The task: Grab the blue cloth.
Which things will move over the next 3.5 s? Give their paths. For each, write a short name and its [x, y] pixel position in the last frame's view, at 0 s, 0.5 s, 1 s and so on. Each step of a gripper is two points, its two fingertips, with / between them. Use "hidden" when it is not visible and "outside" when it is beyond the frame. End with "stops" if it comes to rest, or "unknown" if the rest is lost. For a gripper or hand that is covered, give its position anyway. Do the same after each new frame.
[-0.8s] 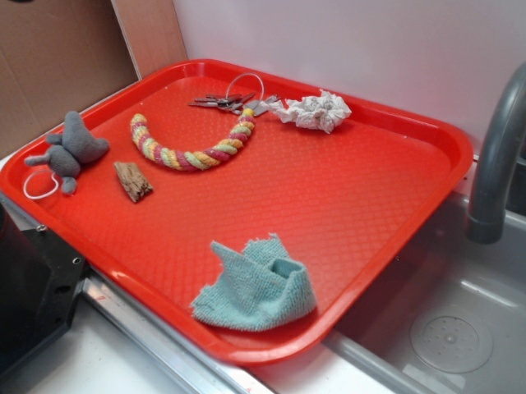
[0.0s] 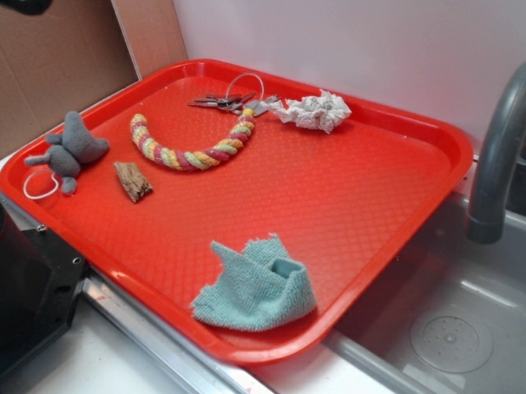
blue cloth: [255, 286] [255, 286] [255, 286] [255, 286] [255, 286] [262, 288] [267, 272] [248, 209]
robot's right gripper: outside/[37, 10] [55, 11]/[85, 34] [178, 72]/[165, 115] [246, 154]/[207, 204] [262, 243]/[214, 295] [272, 272]/[237, 316] [265, 276]/[252, 295] [243, 217]/[240, 232]

